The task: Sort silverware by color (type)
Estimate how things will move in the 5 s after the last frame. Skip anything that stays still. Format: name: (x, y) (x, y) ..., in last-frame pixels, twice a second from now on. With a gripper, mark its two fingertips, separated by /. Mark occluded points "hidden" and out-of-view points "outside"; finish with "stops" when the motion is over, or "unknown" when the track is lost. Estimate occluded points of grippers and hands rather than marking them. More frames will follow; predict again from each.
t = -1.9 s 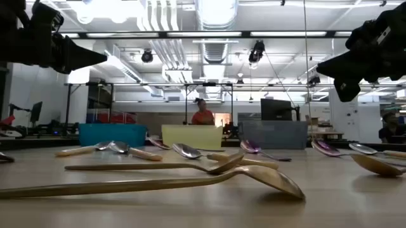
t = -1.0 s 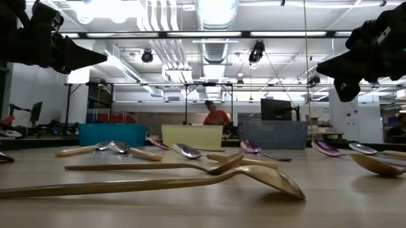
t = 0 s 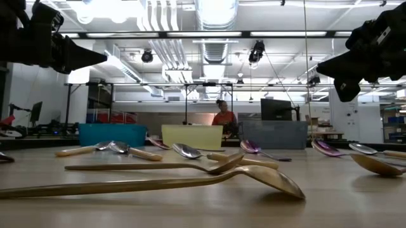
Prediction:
robot's left gripper: (106, 60)/(106, 60) (106, 60)/(106, 60) (106, 60)/(106, 60) (106, 60)/(106, 60) (106, 60)/(106, 60) (106, 60)/(106, 60) (107, 52)/(107, 52) (100, 17)/(100, 17) (106, 12)/(106, 12) (121, 2)/(121, 2) (136, 19)/(136, 19)
robot's right gripper: (319, 80)/(318, 81) (319, 80)/(318, 81) (319, 80)/(318, 81) (319, 80)/(318, 81) (319, 80)/(318, 81) (317, 78)/(316, 79) (312, 53)/(311, 54) (290, 31)/(290, 32) (260, 31)/(260, 32) (246, 57)/(246, 58) (299, 87)/(300, 87)

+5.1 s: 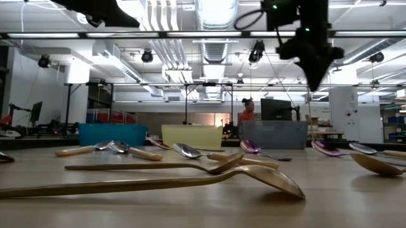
silver spoon with wooden handle: (381, 151) (381, 151) (381, 151) (381, 151) (380, 151) (366, 144) (333, 116) (295, 94) (255, 89) (256, 95) (274, 104)
robot's left gripper: (139, 28)/(139, 28) (144, 35)/(144, 35) (149, 42)/(149, 42) (140, 54)/(140, 54) (141, 53)/(141, 53) (142, 52)/(142, 52) (142, 52)/(142, 52) (144, 46)/(144, 46) (147, 44)/(147, 44) (148, 46)/(148, 46) (150, 50)/(150, 50)
robot's right gripper: (318, 91)/(319, 91) (363, 101)/(364, 101) (368, 108)/(373, 108) (400, 134)/outside (395, 161)/outside (397, 165)/(399, 164) (351, 129)/(353, 129) (285, 93)/(285, 93) (244, 90)/(244, 89) (264, 101)/(264, 101) (275, 108)/(274, 108)

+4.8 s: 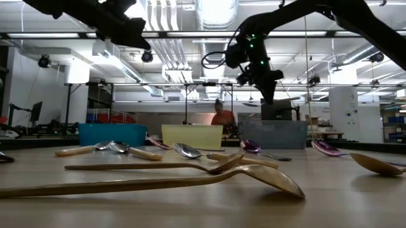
silver spoon with wooden handle: (271, 102) (276, 106) (274, 113) hidden hidden hidden hidden hidden hidden hidden hidden
robot's left gripper: (149, 48)/(149, 48) (151, 52)/(151, 52) (151, 53)/(151, 53) (151, 53)/(151, 53) (151, 53)/(151, 53) (151, 53)/(151, 53) (151, 54)/(151, 54) (154, 66)/(154, 66) (123, 81)/(123, 81) (37, 75)/(37, 75) outside
robot's right gripper: (271, 106)/(271, 106) (276, 109)/(275, 109) (274, 117)/(273, 117) (274, 130)/(273, 129) (273, 132)/(271, 131) (266, 123)/(265, 122) (263, 110)/(264, 110) (232, 95)/(233, 96) (238, 77)/(238, 78) (228, 71)/(228, 71) (228, 72)/(228, 72)

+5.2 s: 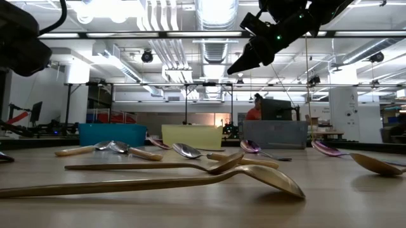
iridescent purple spoon: (4, 157) (4, 157) (4, 157) (14, 129) (39, 62) (75, 30) (127, 50) (170, 66) (179, 65) (188, 64) (207, 59)
robot's left gripper: outside outside outside outside (11, 62)/(11, 62) (148, 8)/(148, 8) (169, 58)/(169, 58) (181, 63)/(181, 63) (198, 64)/(198, 64) (199, 60)/(199, 60) (189, 41)/(188, 40)
robot's right gripper: (228, 72)/(228, 72) (228, 72)/(228, 72) (227, 72)/(227, 72) (219, 81)/(219, 80) (215, 74)/(215, 74) (209, 55)/(208, 55) (210, 59)/(210, 61) (200, 30)/(198, 43) (193, 32)/(190, 44) (195, 31)/(194, 31) (217, 28)/(217, 28)

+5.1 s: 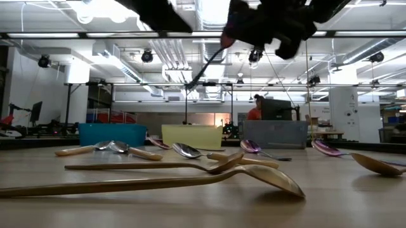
iridescent purple spoon: (211, 58) (219, 62) (221, 65) (221, 66) (220, 67) (219, 65) (218, 64) (206, 64) (187, 57) (159, 72) (121, 94)
robot's left gripper: (191, 29)/(189, 26) (217, 31)/(214, 25) (226, 62)/(224, 59) (225, 65)/(224, 64) (223, 62)/(223, 62) (224, 67)/(223, 65) (224, 76)/(224, 75) (216, 72)/(216, 72) (199, 66)/(199, 66) (161, 82)/(161, 82) (116, 101)/(116, 101)
robot's right gripper: (227, 28)/(227, 28) (243, 36)/(242, 35) (243, 41)/(243, 40) (244, 41)/(243, 40) (244, 42)/(243, 41) (244, 41)/(243, 41) (243, 40)/(242, 39) (238, 42)/(236, 41) (234, 48)/(227, 46) (224, 66)/(221, 64) (223, 68)/(221, 66)

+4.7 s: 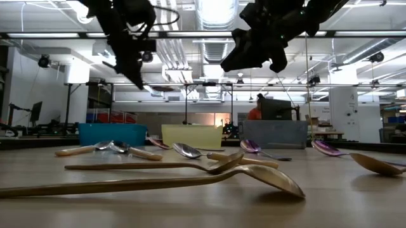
iridescent purple spoon: (140, 81) (109, 103) (110, 113) (111, 123) hidden hidden hidden hidden hidden hidden hidden
robot's left gripper: (140, 89)/(140, 89) (108, 111)/(108, 111) (107, 121)/(107, 121) (109, 129)/(109, 129) (109, 132)/(109, 132) (110, 129)/(110, 130) (140, 108)/(141, 107) (166, 87)/(166, 86) (166, 86)/(167, 86) (170, 81)/(170, 80) (170, 81)/(170, 80)
robot's right gripper: (224, 68)/(221, 66) (223, 68)/(221, 66) (223, 68)/(221, 66) (223, 68)/(221, 66) (223, 68)/(221, 66) (223, 68)/(221, 66) (220, 63)/(219, 63) (218, 59)/(219, 62) (218, 59)/(219, 63) (217, 55)/(217, 59) (209, 56)/(210, 61)

